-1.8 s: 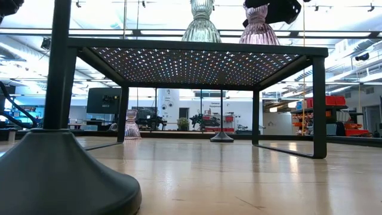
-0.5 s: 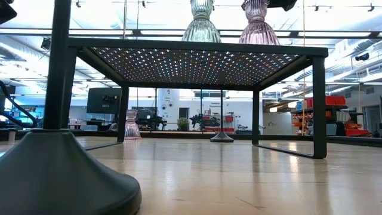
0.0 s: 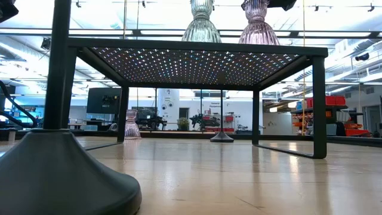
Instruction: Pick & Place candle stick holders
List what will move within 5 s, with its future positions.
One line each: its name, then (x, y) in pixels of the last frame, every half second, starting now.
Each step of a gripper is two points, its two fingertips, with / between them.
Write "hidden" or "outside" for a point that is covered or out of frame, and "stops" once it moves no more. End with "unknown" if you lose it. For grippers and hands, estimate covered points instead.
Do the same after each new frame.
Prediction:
black metal candlestick holder: hidden (1, 55) (47, 39) (93, 22) (124, 16) (146, 16) (171, 19) (189, 25) (192, 37) (194, 41) hidden
robot's left gripper: outside outside outside outside outside outside outside outside (196, 13)/(196, 12) (198, 17)/(198, 15) (198, 20)/(198, 16)

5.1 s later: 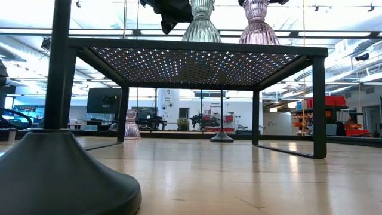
robot's left gripper: (198, 21)/(198, 16) (198, 19)/(198, 14) (200, 17)/(200, 9) (201, 16)/outside outside outside stops
robot's right gripper: outside/(240, 3) outside/(240, 3) outside/(240, 3) outside/(240, 3) outside/(239, 0) (234, 2)/(241, 6) (236, 19)/(242, 22) (234, 40)/(240, 41) (234, 61)/(239, 63) (232, 71)/(237, 75) (234, 71)/(239, 76)

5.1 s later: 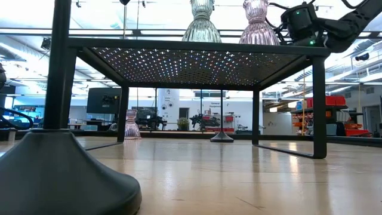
black metal candlestick holder: (221, 109) (221, 109) (221, 109) (221, 109) (221, 109) (221, 108) (223, 98) (230, 73) (234, 53) (237, 38) (242, 24)
robot's right gripper: (234, 70)/(239, 76) (225, 79)/(231, 84) (219, 84)/(226, 89) (216, 89)/(220, 93) (218, 90)/(218, 91) (218, 90)/(218, 90) (220, 78)/(220, 79) (227, 55)/(227, 55) (233, 34)/(233, 34) (239, 12)/(239, 12) outside

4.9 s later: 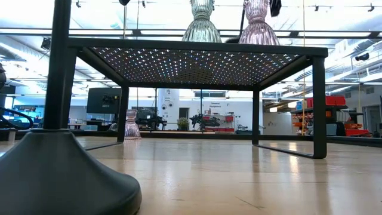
black metal candlestick holder: (242, 25) (245, 18) (241, 24) (236, 34) stops
robot's right gripper: outside outside outside (228, 4)/(228, 4) (228, 4)/(228, 4) (227, 2)/(228, 5) (228, 5)/(229, 7) (228, 3)/(229, 8) (226, 2)/(229, 11) outside/(227, 11) (224, 2)/(228, 15)

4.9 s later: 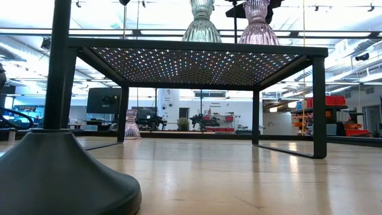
robot's left gripper: outside outside (140, 21)/(140, 12) (129, 62)/(133, 58) (117, 89)/(125, 88) (120, 101)/(126, 100) (121, 104)/(128, 102) (125, 114)/(131, 113) (130, 116)/(136, 116) (131, 119)/(136, 119) (132, 119)/(135, 118)
robot's right gripper: outside/(227, 14) (224, 7)/(229, 18) (225, 6)/(229, 17) (230, 7)/(234, 18) stops

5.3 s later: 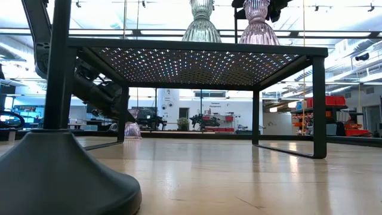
pink glass candlestick holder: (133, 124) (129, 111) (126, 89) (124, 72) (117, 57) (110, 42) (104, 27) (99, 20) (116, 21) (137, 23) (138, 24)
robot's left gripper: (132, 118)/(135, 118) (129, 105)/(131, 104) (125, 84)/(127, 82) (126, 65)/(126, 61) (120, 50)/(118, 43) (117, 34)/(113, 26) (113, 23)/(108, 15) (107, 16)/(100, 7) (121, 9)/outside (147, 8)/(143, 1) (147, 11)/(143, 4)

